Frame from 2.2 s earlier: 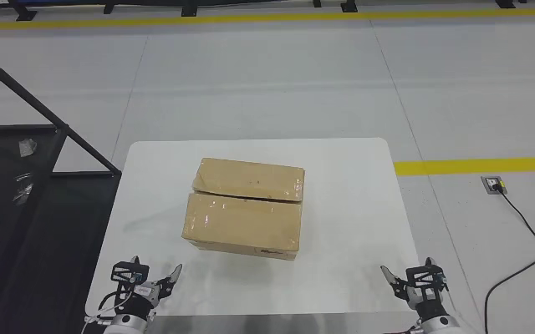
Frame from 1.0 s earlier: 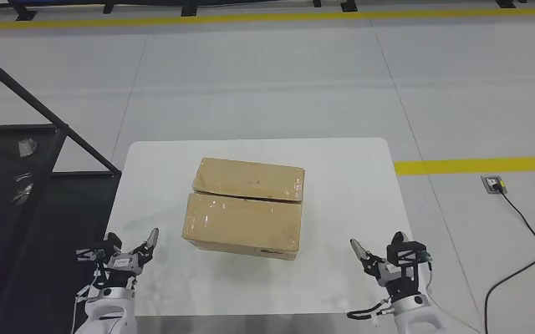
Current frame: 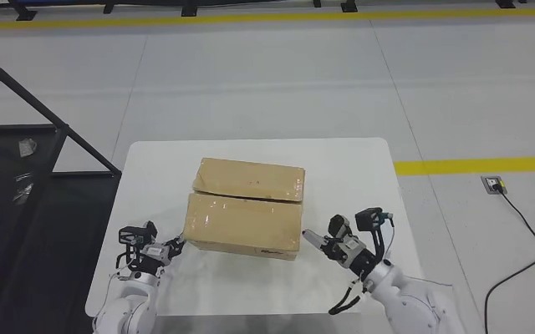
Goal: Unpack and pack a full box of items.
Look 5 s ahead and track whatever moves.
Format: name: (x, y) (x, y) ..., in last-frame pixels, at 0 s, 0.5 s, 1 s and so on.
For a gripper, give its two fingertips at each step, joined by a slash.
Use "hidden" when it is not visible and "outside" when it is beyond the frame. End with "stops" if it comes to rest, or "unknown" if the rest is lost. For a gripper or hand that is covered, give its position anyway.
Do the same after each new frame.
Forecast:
robot's left gripper: (148, 224)/(193, 228) (156, 225)/(201, 233) (145, 227)/(189, 231) (141, 222)/(185, 226) (146, 223)/(186, 240) (173, 240)/(205, 278) (173, 240)/(205, 277) (174, 242)/(206, 282) (169, 241)/(201, 279) (168, 245)/(201, 282) (163, 247)/(196, 282)
robot's right gripper: (302, 235)/(333, 220) (299, 213)/(322, 204) (292, 202)/(309, 200) (312, 221)/(307, 210) (310, 293)/(306, 251) (298, 261)/(307, 236) (295, 229)/(308, 225) (272, 202)/(281, 219) (271, 175)/(282, 193) (260, 139)/(282, 154) (262, 128)/(292, 145)

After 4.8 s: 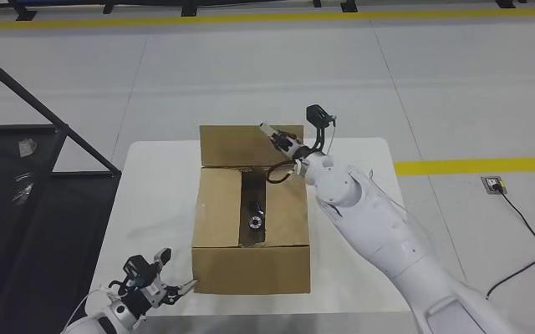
robot's left gripper: (165, 247)/(199, 283) (164, 247)/(197, 281) (145, 237)/(182, 268) (137, 229)/(176, 253) (138, 232)/(178, 257) (150, 228)/(191, 253) (154, 219)/(197, 241) (120, 221)/(165, 233) (120, 230)/(164, 240) (117, 225)/(162, 237) (112, 214)/(168, 239)
robot's right gripper: (260, 124)/(287, 142) (263, 132)/(295, 148) (250, 146)/(269, 159) (227, 207)/(255, 212) (209, 206)/(236, 215) (192, 202)/(216, 207) (163, 216)/(194, 212) (170, 221)/(197, 211) (212, 242)/(247, 207) (220, 254)/(247, 214) (253, 276)/(277, 224)

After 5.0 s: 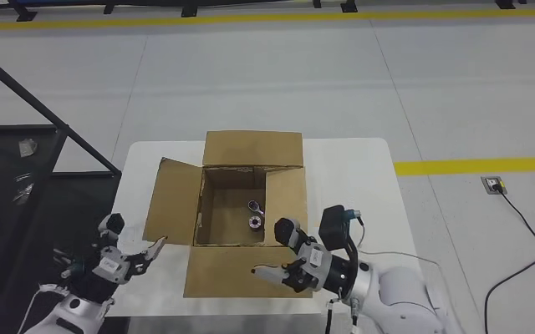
robot's left gripper: (112, 214)/(168, 239) (199, 193)/(235, 219) (209, 195)/(242, 221) (241, 208)/(268, 227) (262, 213)/(283, 220) (274, 214)/(291, 221) (275, 208)/(288, 216) (290, 196)/(307, 207) (318, 194)/(345, 206) (332, 200)/(362, 210) (336, 194)/(362, 205)
robot's right gripper: (253, 276)/(277, 224) (288, 285)/(307, 237) (292, 287)/(310, 240) (289, 288)/(300, 241) (298, 287)/(307, 243) (303, 287)/(312, 244) (298, 285)/(307, 241) (323, 269)/(331, 229) (380, 274)/(380, 236) (433, 290)/(427, 253) (439, 282)/(431, 253)

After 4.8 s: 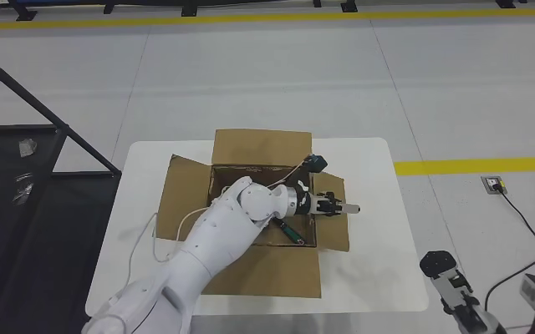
robot's left gripper: (330, 201)/(360, 210) (324, 170)/(339, 183) (225, 175)/(226, 201) (169, 194)/(167, 220) (139, 201)/(132, 220) (140, 207)/(130, 225) (145, 207)/(136, 224) (146, 209)/(136, 224) (148, 208)/(139, 223) (151, 209)/(143, 223) (153, 207)/(147, 221)
robot's right gripper: (439, 282)/(431, 253) (394, 275)/(403, 242) (305, 227)/(335, 206) (302, 221)/(335, 206) (231, 246)/(273, 209) (224, 224)/(265, 196) (233, 224)/(274, 200) (239, 233)/(279, 214) (249, 229)/(266, 221) (250, 211)/(257, 207) (243, 202)/(250, 198)

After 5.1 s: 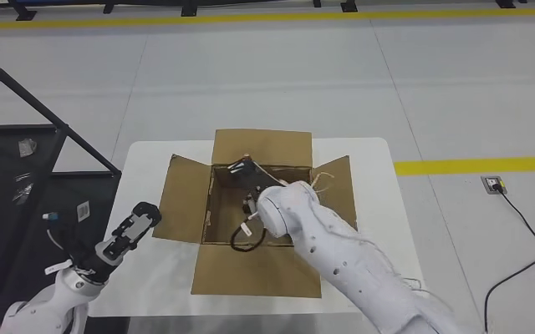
robot's left gripper: (154, 206)/(147, 220) (158, 205)/(153, 216) (159, 205)/(155, 217) (166, 206)/(164, 218) (165, 206)/(165, 217) (170, 205)/(171, 216) (152, 201)/(148, 211) (146, 202)/(137, 211) (157, 202)/(151, 210) (154, 202)/(147, 211) (152, 201)/(145, 208)
robot's right gripper: (247, 202)/(254, 198) (340, 176)/(351, 177) (379, 194)/(388, 195) (382, 212)/(391, 215) (369, 208)/(399, 216) (364, 167)/(417, 181) (244, 199)/(288, 170) (248, 224)/(284, 198) (258, 228)/(288, 206) (268, 223)/(282, 214) (268, 226)/(281, 217)

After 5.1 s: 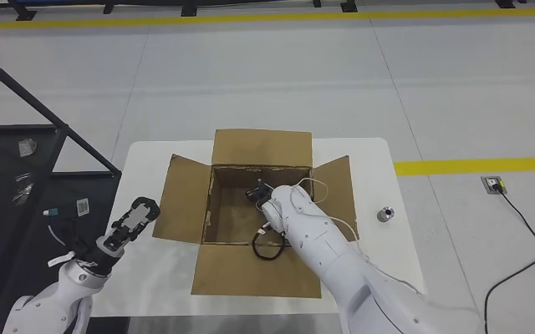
green-handled ratchet wrench: (280, 222) (279, 221) (270, 205) (279, 197) (319, 208) (359, 219) (378, 232) (366, 246) stops
robot's left gripper: (152, 201)/(144, 208) (151, 201)/(144, 208) (146, 200)/(138, 207) (151, 199)/(144, 207) (150, 200)/(144, 208) (155, 198)/(149, 205) (160, 197)/(155, 204) (161, 199)/(157, 206) (159, 199)/(155, 207) (149, 195)/(146, 203) (111, 203)/(124, 203)
robot's right gripper: (269, 227)/(282, 218) (274, 221)/(275, 220) (262, 205)/(263, 204) (246, 178)/(247, 177) (277, 177)/(279, 176) (385, 180)/(387, 180) (371, 229)/(373, 229) (361, 242)/(362, 242) (359, 241)/(362, 240) (353, 234)/(376, 235) (359, 209)/(401, 213)

